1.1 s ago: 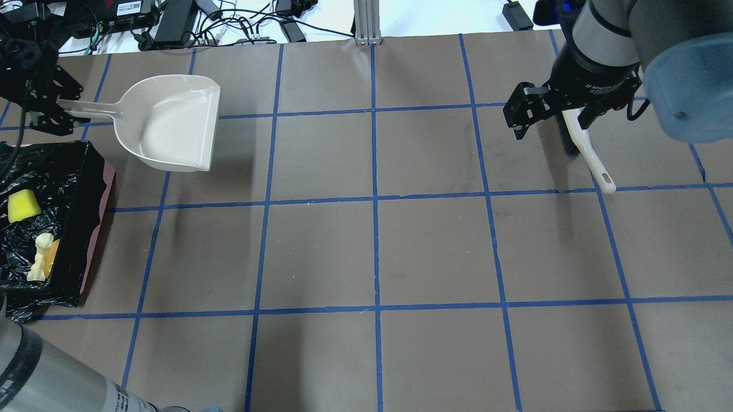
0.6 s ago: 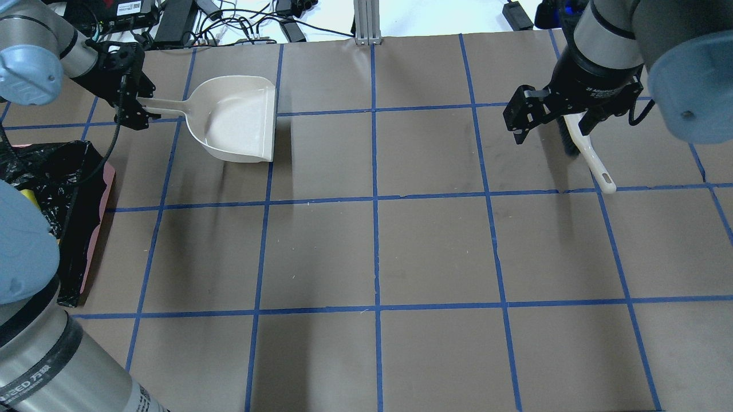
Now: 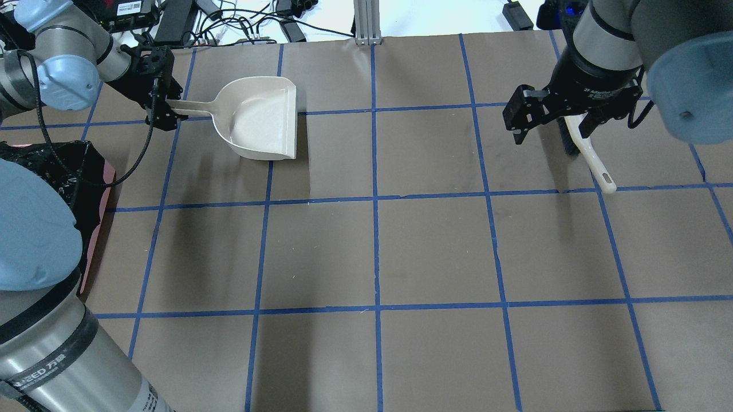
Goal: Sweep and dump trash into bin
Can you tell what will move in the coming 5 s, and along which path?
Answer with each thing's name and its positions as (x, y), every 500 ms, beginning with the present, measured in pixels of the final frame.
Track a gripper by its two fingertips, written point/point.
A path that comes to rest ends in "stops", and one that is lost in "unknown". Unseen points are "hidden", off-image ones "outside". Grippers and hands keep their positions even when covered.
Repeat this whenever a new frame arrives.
white dustpan: (252, 117) (256, 126) (259, 134) stops
robot's left gripper: (188, 120)/(188, 123) (193, 126)/(193, 129) (197, 133)/(196, 136) (198, 135)/(197, 138) (199, 136)/(198, 139) (200, 128)/(196, 148) (194, 118)/(191, 144) (177, 99)/(187, 125) (166, 84)/(200, 103) (161, 100)/(215, 107) (171, 121)/(230, 119)

